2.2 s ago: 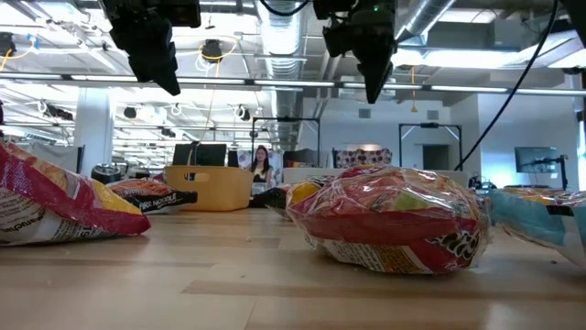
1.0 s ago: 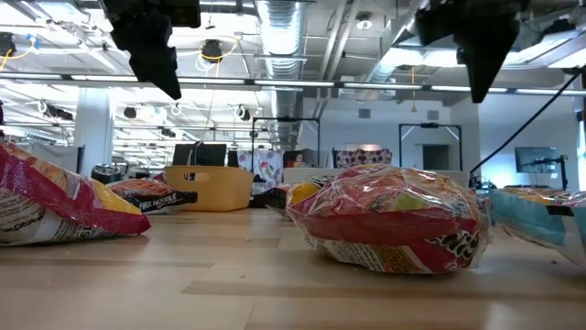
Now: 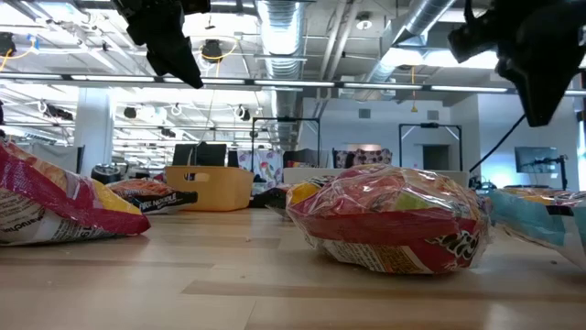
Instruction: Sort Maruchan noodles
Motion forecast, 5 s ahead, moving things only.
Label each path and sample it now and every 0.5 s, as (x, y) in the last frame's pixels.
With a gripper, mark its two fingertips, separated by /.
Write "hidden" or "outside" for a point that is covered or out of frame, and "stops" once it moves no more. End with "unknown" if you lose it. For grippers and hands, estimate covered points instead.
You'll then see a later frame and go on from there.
light blue and yellow noodle packet: (531, 207) (531, 207) (531, 207) (531, 207) (531, 207) (530, 206) (529, 204) (504, 188) (444, 134) (380, 105) (348, 100)
robot's left gripper: (202, 85)/(199, 76) (202, 84)/(199, 76) (203, 84)/(200, 76) (203, 85)/(199, 76) (202, 85)/(199, 77) (202, 85)/(199, 77) (202, 85)/(199, 77) (200, 86)/(202, 75) (201, 89)/(205, 79) (230, 86)/(242, 71) (248, 72)/(259, 55)
robot's right gripper: (549, 123)/(540, 123) (547, 139)/(542, 134) (539, 141)/(550, 144) (524, 152)/(529, 156) (540, 189)/(545, 187) (551, 213)/(553, 210) (537, 199)/(537, 199) (511, 176)/(511, 176) (443, 122)/(443, 122) (383, 94)/(383, 94) (354, 96)/(354, 96)

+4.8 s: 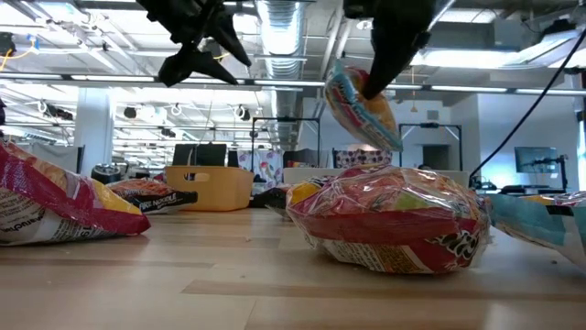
light blue and yellow noodle packet: (362, 107) (328, 88) (323, 111) (319, 117) (313, 116) (310, 115) (307, 116) (307, 120) (294, 125) (267, 123) (242, 114)
robot's left gripper: (239, 82)/(250, 66) (255, 71)/(265, 53) (269, 80)/(279, 63) (274, 93)/(285, 76) (276, 97)/(287, 81) (291, 96)/(300, 78) (296, 87)/(296, 86) (294, 90)/(294, 89) (286, 91)/(286, 91) (267, 82)/(267, 82) (237, 85)/(237, 85)
robot's right gripper: (365, 97)/(365, 97) (334, 79)/(334, 79) (333, 102)/(333, 102) (323, 110)/(323, 110) (315, 104)/(315, 104) (314, 103)/(314, 103) (314, 103)/(314, 103) (317, 105)/(317, 104) (337, 93)/(339, 92) (348, 83)/(350, 82) (351, 85)/(352, 84)

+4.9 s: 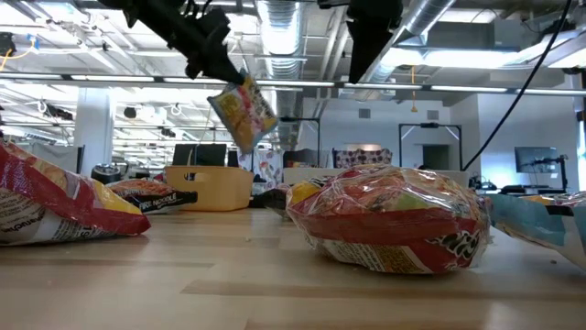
light blue and yellow noodle packet: (244, 112) (236, 124) (236, 149) (233, 155) (231, 159) (229, 163) (226, 168) (226, 168) (226, 168) (226, 168) (221, 171)
robot's left gripper: (242, 83)/(242, 83) (234, 99)/(234, 99) (234, 127)/(234, 127) (229, 138)/(229, 138) (230, 139)/(232, 137) (216, 151)/(221, 149) (210, 156)/(215, 155) (206, 150)/(215, 146) (199, 155)/(208, 151) (208, 145)/(216, 141) (209, 142)/(217, 138)

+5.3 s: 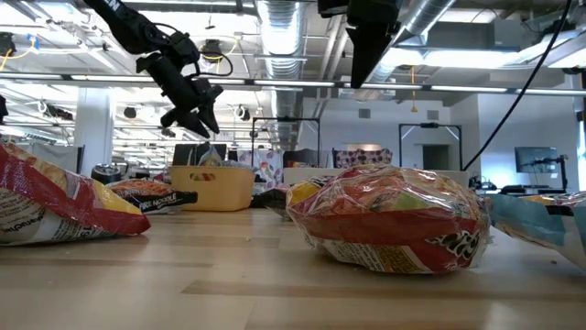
robot's left gripper: (210, 135)/(218, 132) (200, 144)/(207, 137) (204, 157)/(211, 152) (215, 171)/(223, 168) (215, 168)/(225, 165) (226, 164)/(234, 157) (218, 152)/(226, 145) (217, 152)/(224, 144) (222, 139)/(225, 128) (207, 119)/(206, 107) (162, 129)/(160, 115)
robot's right gripper: (353, 89)/(355, 89) (353, 89)/(355, 89) (356, 90)/(358, 90) (356, 90)/(359, 90) (356, 90)/(358, 90) (356, 90)/(358, 90) (356, 90)/(358, 90) (357, 89)/(359, 90) (404, 105)/(403, 104) (450, 126)/(443, 124) (501, 137)/(489, 143)

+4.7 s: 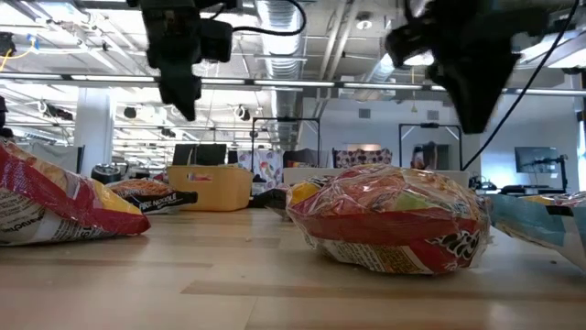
black noodle packet: (309, 201) (309, 201) (309, 201) (309, 201) (308, 201) (306, 200) (307, 198) (335, 169) (367, 122) (410, 121) (423, 145)
robot's left gripper: (191, 119)/(190, 106) (152, 126)/(150, 110) (140, 90)/(139, 70) (161, 73)/(162, 52) (164, 72)/(164, 50) stops
robot's right gripper: (481, 134)/(471, 134) (475, 125)/(464, 136) (390, 121)/(381, 131) (326, 115)/(318, 121) (319, 167)/(314, 167) (322, 205)/(321, 201) (326, 208)/(327, 208) (348, 161)/(348, 161) (368, 107)/(368, 107) (407, 107)/(407, 107) (418, 131)/(419, 130)

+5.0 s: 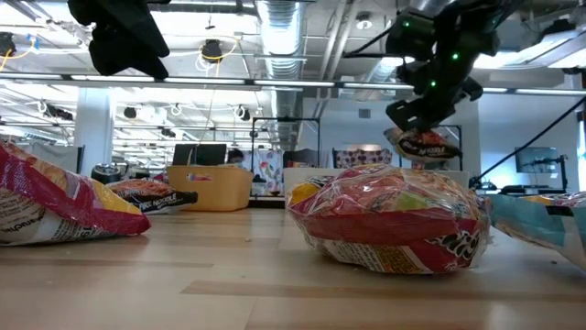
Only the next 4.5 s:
black noodle packet: (423, 145) (413, 173) (409, 188) hidden hidden hidden hidden hidden hidden hidden
robot's left gripper: (167, 72)/(166, 53) (168, 72)/(166, 53) (168, 72)/(166, 53) (168, 72)/(166, 53) (168, 72)/(166, 54) (167, 72)/(164, 54) (206, 58)/(208, 35) (188, 23)/outside (127, 48)/(106, 8) (147, 54)/(130, 20)
robot's right gripper: (418, 131)/(419, 130) (414, 160)/(414, 160) (415, 183)/(418, 181) (409, 166)/(417, 160) (402, 130)/(411, 126) (387, 85)/(397, 86) (376, 40)/(386, 47) (375, 34)/(385, 41) (375, 34)/(385, 42) (430, 24)/(428, 51)

